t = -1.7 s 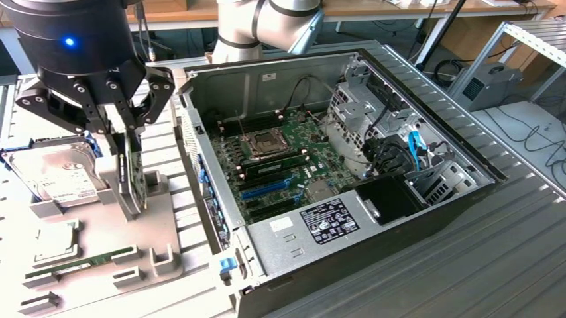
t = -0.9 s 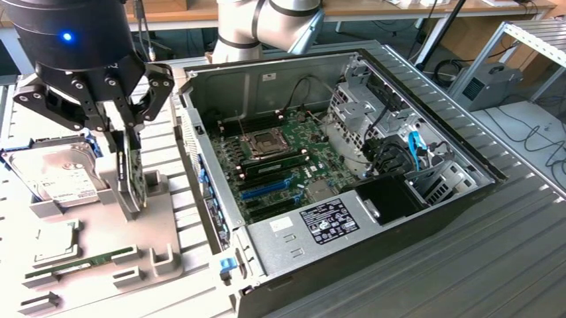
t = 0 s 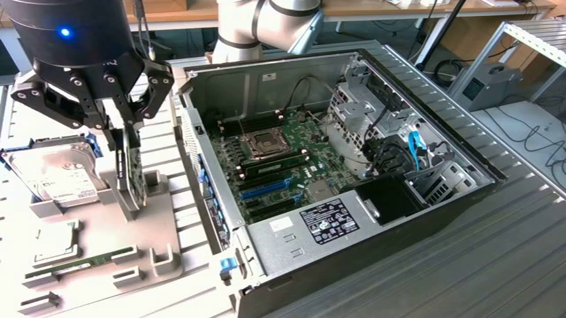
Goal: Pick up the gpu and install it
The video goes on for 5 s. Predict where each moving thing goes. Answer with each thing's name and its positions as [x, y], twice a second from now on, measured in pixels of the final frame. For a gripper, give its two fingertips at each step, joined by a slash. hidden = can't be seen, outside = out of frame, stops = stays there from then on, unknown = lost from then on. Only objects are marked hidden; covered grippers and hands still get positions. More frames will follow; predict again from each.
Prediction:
graphics card: [130, 166] [129, 164] [128, 161] [126, 155] [124, 151] [122, 147] [122, 146] stops
gripper: [135, 143]/[119, 146] [134, 142]/[119, 144] [133, 137]/[117, 139] [130, 129]/[114, 132] [128, 122]/[111, 125] [127, 121]/[111, 124] [127, 120]/[110, 123] [127, 119]/[110, 122] stops

